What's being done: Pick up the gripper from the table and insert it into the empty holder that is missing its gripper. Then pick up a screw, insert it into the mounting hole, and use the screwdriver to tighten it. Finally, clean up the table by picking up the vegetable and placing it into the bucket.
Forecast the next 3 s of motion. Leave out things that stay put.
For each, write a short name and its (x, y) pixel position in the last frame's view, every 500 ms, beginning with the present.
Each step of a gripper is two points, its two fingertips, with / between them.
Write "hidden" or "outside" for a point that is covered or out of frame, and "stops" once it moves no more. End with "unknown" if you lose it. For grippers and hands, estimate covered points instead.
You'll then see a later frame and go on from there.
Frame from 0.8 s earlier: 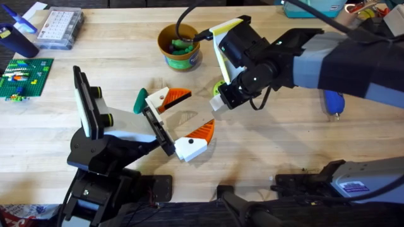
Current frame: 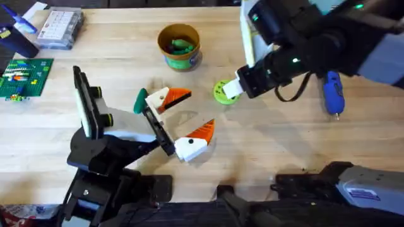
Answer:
right gripper: (235, 88)/(241, 79) (230, 93)/(235, 85) (226, 97)/(230, 91) stops

